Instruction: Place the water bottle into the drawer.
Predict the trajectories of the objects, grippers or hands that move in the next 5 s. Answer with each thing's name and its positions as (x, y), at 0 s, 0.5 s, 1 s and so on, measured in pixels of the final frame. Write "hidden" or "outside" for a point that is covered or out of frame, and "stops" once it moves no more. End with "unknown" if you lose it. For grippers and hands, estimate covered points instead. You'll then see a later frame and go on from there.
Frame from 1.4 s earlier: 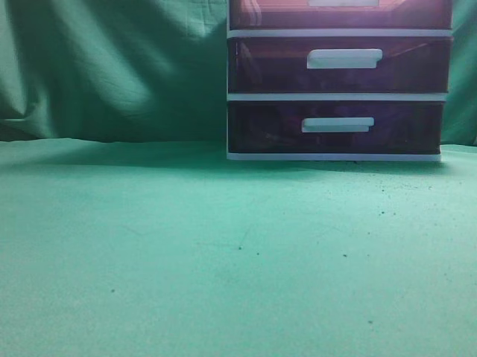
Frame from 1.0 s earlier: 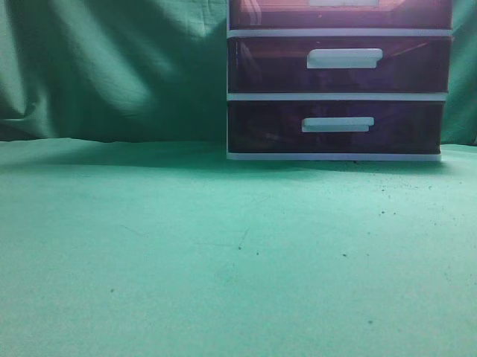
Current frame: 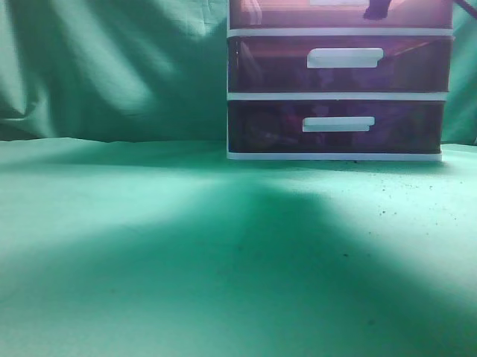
translucent purple drawer with white handle: (340, 12) (340, 12) (340, 12) (341, 11) (345, 9) (350, 6) stops

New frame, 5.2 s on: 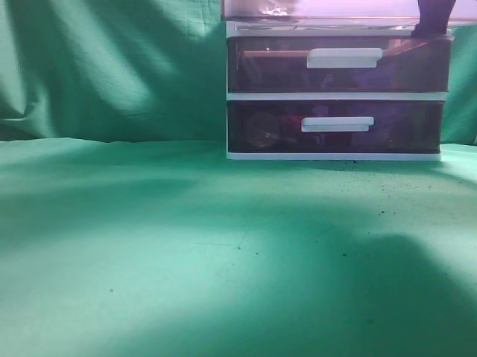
clear plastic water bottle: (267, 6) (316, 7) (369, 8) (370, 9) (361, 9) (344, 13) (340, 16) stops
translucent purple drawer with white handle: (352, 8) (352, 8) (352, 8) (351, 8) (349, 7) (342, 11) stops

